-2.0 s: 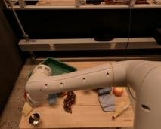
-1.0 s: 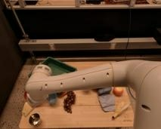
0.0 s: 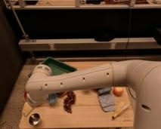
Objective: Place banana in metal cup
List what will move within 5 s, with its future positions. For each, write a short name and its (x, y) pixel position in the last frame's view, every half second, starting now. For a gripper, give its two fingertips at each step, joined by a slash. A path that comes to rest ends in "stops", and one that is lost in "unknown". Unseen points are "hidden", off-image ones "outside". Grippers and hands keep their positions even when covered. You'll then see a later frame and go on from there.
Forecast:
robot's right gripper: (44, 98)/(26, 115) (44, 97)/(26, 115) (54, 92)/(32, 108) (58, 90)/(35, 107) (59, 90)/(36, 106) (71, 79)/(51, 89) (91, 73)/(72, 79) (114, 83)/(93, 84) (136, 104)/(112, 98) (134, 104)/(111, 97) (131, 110)/(110, 101)

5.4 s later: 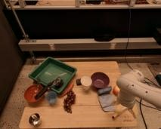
yellow banana: (121, 109) (121, 109) (121, 109) (121, 109) (121, 109) (121, 109) (122, 110) (121, 110) (117, 106) (107, 96) (93, 93)
robot's right gripper: (133, 115)/(113, 104) (136, 115)/(117, 103) (136, 116)/(118, 103) (134, 115)/(116, 102) (134, 113)/(116, 101) (134, 113)/(117, 101) (131, 111)/(119, 102) (125, 109)/(122, 106) (120, 102)/(119, 101) (111, 89)/(110, 89) (93, 83)/(91, 83)

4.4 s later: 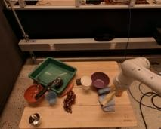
yellow banana: (110, 97) (96, 93) (83, 92) (73, 93) (63, 94) (55, 96) (48, 97) (42, 98) (28, 103) (19, 109) (26, 106)
robot's right gripper: (113, 91)/(112, 91) (96, 83)/(95, 82) (91, 83)/(90, 83) (90, 83)/(89, 83) (73, 83)/(72, 83) (50, 88)/(49, 88) (46, 89)/(45, 90) (44, 88)/(42, 88) (23, 91)/(21, 91) (15, 99)/(14, 100) (25, 95)/(23, 96)

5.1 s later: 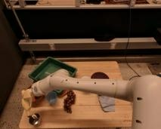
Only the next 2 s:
yellow banana: (27, 105) (29, 107) (31, 108) (31, 110) (31, 112)
robot's right gripper: (25, 95)/(24, 96) (27, 98)/(26, 98) (28, 99)/(27, 100) (29, 101)/(28, 102) (32, 100)/(21, 107)

